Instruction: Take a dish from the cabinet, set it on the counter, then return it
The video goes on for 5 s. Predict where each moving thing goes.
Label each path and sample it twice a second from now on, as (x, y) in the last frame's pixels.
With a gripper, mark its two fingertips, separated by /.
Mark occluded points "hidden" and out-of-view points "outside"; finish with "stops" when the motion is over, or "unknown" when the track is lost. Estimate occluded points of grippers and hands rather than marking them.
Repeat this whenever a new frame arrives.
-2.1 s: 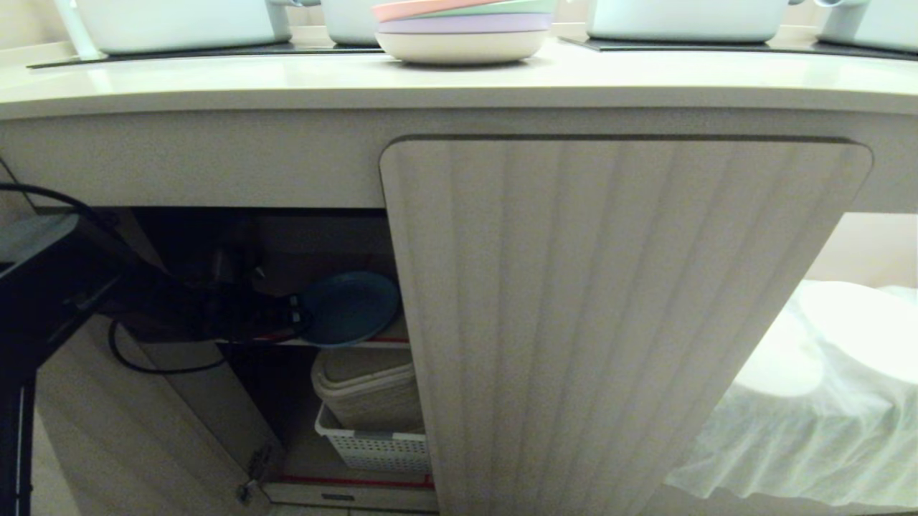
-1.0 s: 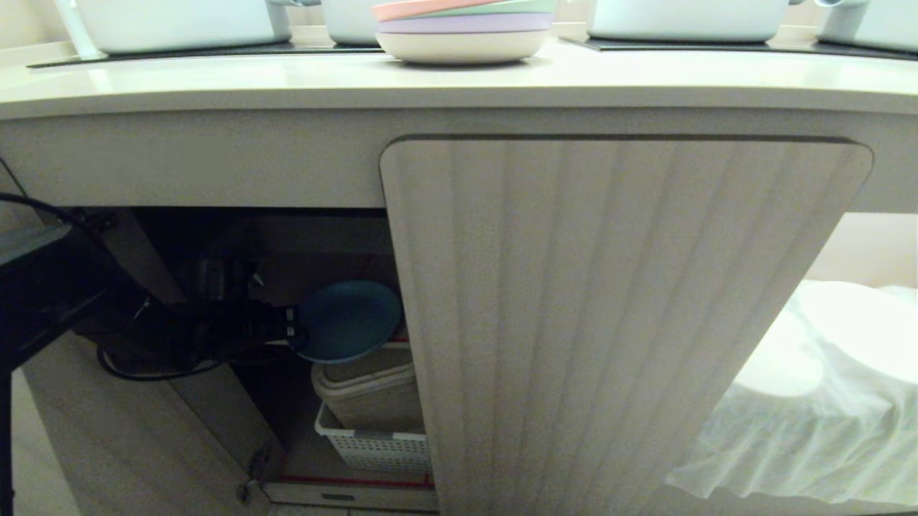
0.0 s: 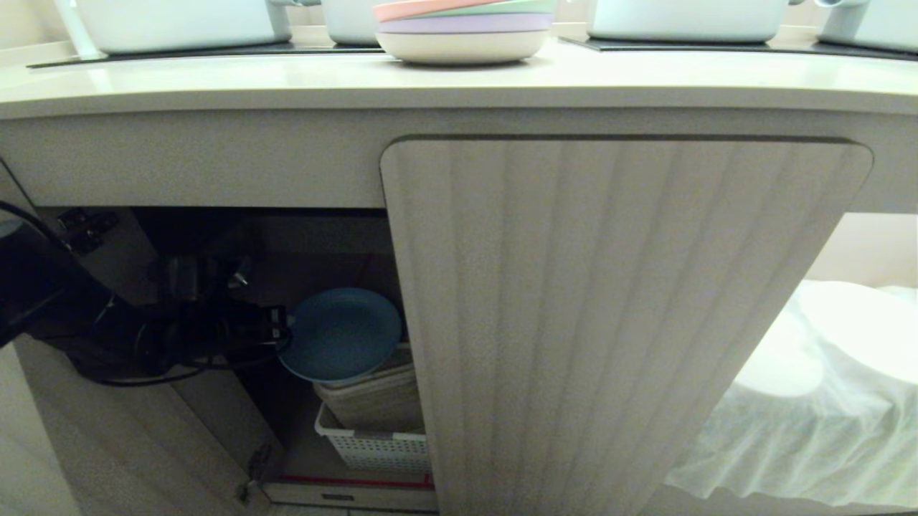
blue plate: (340, 334) (339, 339) (336, 343) (330, 351) (320, 368) (318, 382) (318, 397) (319, 417) (321, 443) (318, 465) (315, 482)
robot's left gripper: (282, 321)/(285, 320) (282, 324)/(284, 324) (281, 328)/(284, 327) (278, 335)/(280, 334) (272, 343)/(274, 343) (271, 349)/(273, 349) (272, 352)/(274, 352) (274, 365)/(276, 366) (277, 397)/(279, 398) (273, 423)/(276, 423) (270, 439)/(273, 439)

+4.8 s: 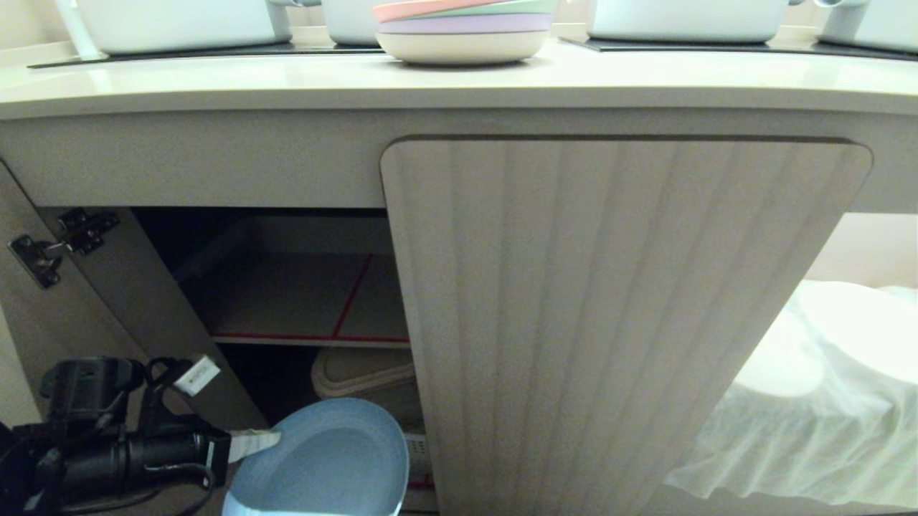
blue plate: (316, 479) (313, 487) (313, 498) (313, 515) stops
robot's left gripper: (271, 435)/(274, 435) (267, 442)/(269, 443) (266, 450)/(269, 451) (269, 480)/(272, 482) stops

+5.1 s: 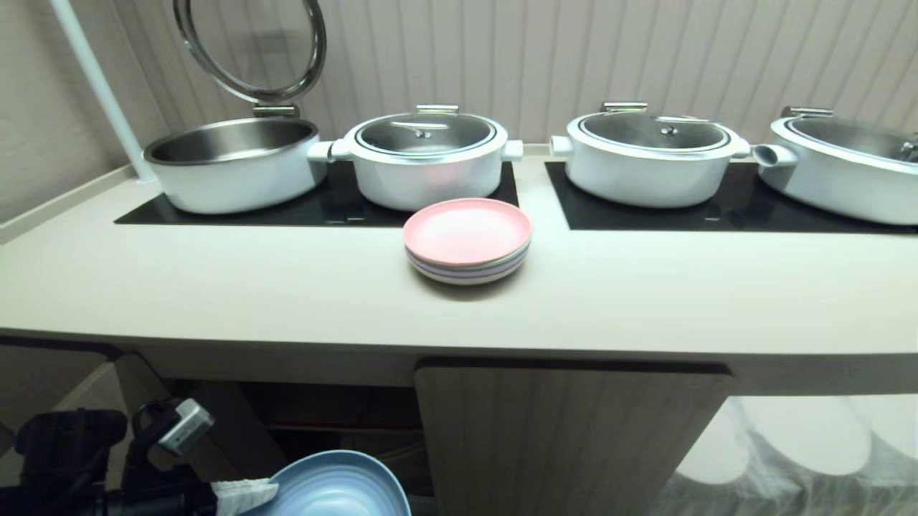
blue plate: (316, 515) (316, 515) (316, 515) (316, 515) (316, 515) (316, 515) (315, 515) (313, 506) (313, 464) (303, 418) (294, 371)
robot's left gripper: (270, 484)/(272, 485) (270, 484)/(272, 485) (270, 484)/(272, 485) (270, 484)/(272, 485) (270, 484)/(272, 485) (270, 483)/(272, 485) (270, 480)/(272, 481) (269, 464)/(271, 465) (267, 416)/(270, 417) (257, 376)/(259, 376) (249, 341)/(251, 341)

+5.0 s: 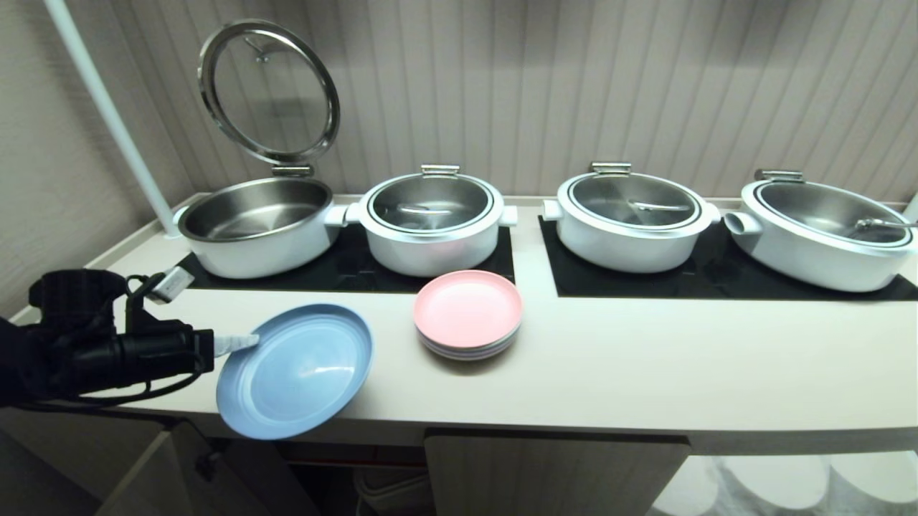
blue plate: (294, 371) (297, 357) (297, 353) (306, 350) (314, 347) (316, 347) (317, 347) (317, 347) (319, 345) (322, 342) (326, 338)
robot's left gripper: (249, 341)/(251, 341) (251, 333)/(253, 332) (250, 334)/(252, 334) (255, 334)/(258, 333) (265, 336)/(267, 336) (266, 337)/(269, 337) (267, 338)/(269, 338) (266, 338)/(269, 338) (267, 339)/(270, 338) (271, 336)/(273, 336) (275, 327)/(278, 327)

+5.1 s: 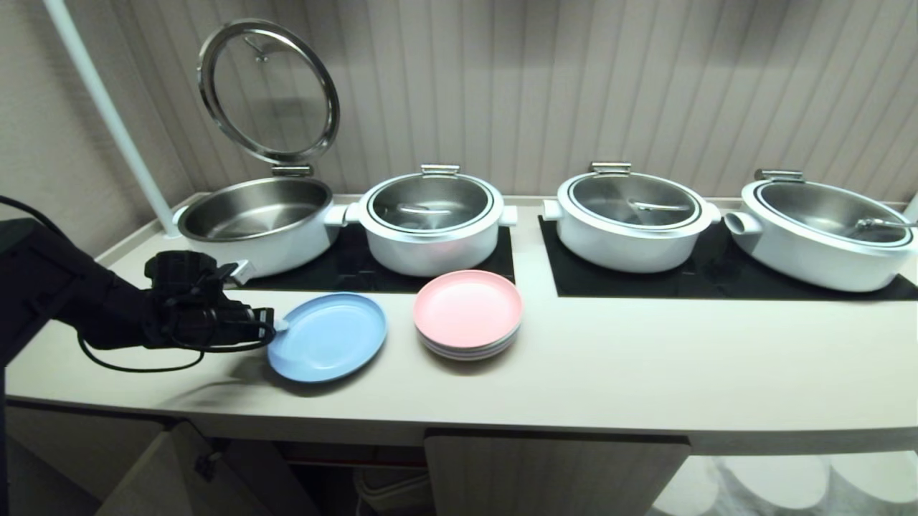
robot's left gripper: (276, 328)/(278, 328) (275, 332)/(282, 331) (262, 333)/(294, 329) (249, 316)/(290, 310) (223, 272)/(252, 267) (176, 214)/(178, 214) (81, 232)/(84, 233) outside outside outside outside

